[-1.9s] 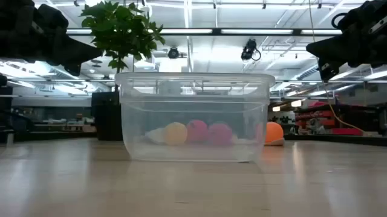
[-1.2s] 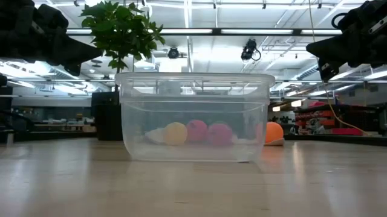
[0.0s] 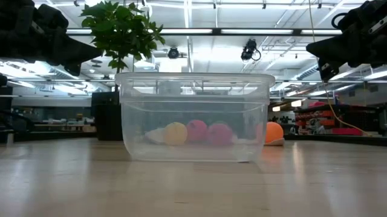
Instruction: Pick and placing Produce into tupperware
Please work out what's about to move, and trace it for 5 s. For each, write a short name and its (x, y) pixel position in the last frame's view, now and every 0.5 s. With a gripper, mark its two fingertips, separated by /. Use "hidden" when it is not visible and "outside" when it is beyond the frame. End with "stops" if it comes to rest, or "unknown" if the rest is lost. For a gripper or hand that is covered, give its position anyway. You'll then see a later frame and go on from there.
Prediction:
robot's left gripper: (102, 53)/(101, 52) (102, 53)/(101, 52) (102, 54)/(101, 52) (102, 54)/(101, 52) (102, 53)/(101, 52) (102, 53)/(101, 52) (102, 54)/(101, 52) (102, 53)/(101, 52) (102, 51)/(101, 50) (101, 21)/(100, 19) outside
robot's right gripper: (306, 49)/(305, 50) (306, 49)/(305, 50) (306, 49)/(305, 50) (306, 49)/(305, 50) (306, 49)/(305, 50) (306, 49)/(305, 50) (306, 49)/(305, 50) (306, 49)/(305, 50) (306, 49)/(305, 50) (302, 35)/(302, 36) outside

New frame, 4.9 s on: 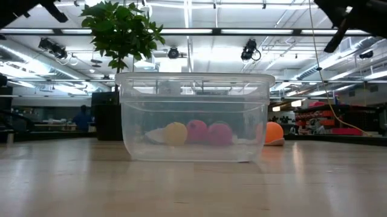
robot's right gripper: outside/(314, 1) outside outside outside (246, 27)/(251, 35) (225, 43)/(230, 52) (227, 63)/(230, 68) (245, 87)/(247, 90) (264, 117)/(272, 115) (261, 114)/(270, 114) (252, 114)/(270, 114)

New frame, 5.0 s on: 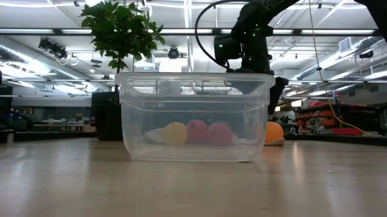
orange fruit: (270, 134) (270, 134) (270, 134) (269, 134) (269, 133) (267, 133) (266, 133) (264, 125) (256, 101) (228, 46) (198, 20)
robot's left gripper: outside outside outside outside outside outside outside outside outside outside (134, 0)/outside
robot's right gripper: (252, 114)/(270, 114) (259, 132)/(281, 130) (251, 135)/(274, 135) (251, 134)/(273, 135) (264, 142)/(285, 142) (257, 141)/(278, 140) (253, 140)/(272, 141) (255, 140)/(272, 141) (246, 106)/(263, 112) (211, 32)/(225, 54) outside/(192, 23)

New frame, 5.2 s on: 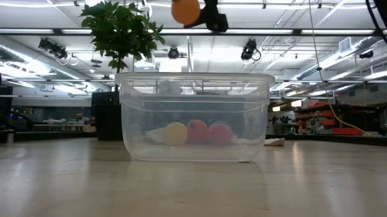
orange fruit: (186, 10) (172, 10) (164, 8) (190, 34) (205, 50) (217, 68) (228, 87) (227, 87) (234, 118) (238, 134) (238, 134)
robot's right gripper: (175, 1)/(186, 26) outside/(171, 28) outside/(164, 26) (190, 36)/(195, 56) (197, 42)/(202, 63) (216, 69)/(221, 85) (227, 96)/(226, 103) (227, 92)/(225, 103) (226, 91)/(225, 103) (233, 84)/(231, 96) (209, 42)/(213, 60)

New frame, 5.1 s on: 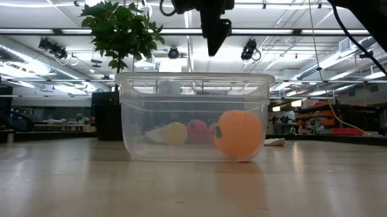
robot's left gripper: outside outside outside outside outside outside outside (237, 3)/outside (199, 38)/(207, 35) (200, 70)/(211, 68) (183, 86)/(194, 86)
robot's right gripper: (208, 37)/(214, 55) outside/(221, 6) outside outside outside outside outside outside outside outside outside

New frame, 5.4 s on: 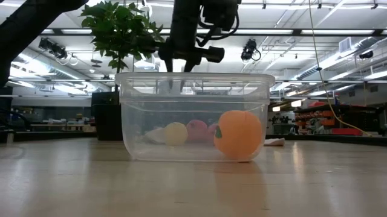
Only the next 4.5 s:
yellow lemon: (175, 133) (175, 133) (175, 133) (175, 133) (175, 133) (174, 134) (172, 134) (174, 134) (177, 131) (181, 127)
robot's left gripper: (170, 88)/(180, 89) (173, 94)/(174, 94) (139, 107)/(143, 108) (171, 116)/(179, 117) (158, 116)/(189, 120) (157, 127)/(187, 131) (161, 137)/(192, 139) (162, 136)/(191, 138) (162, 138)/(186, 139) (170, 129)/(194, 130)

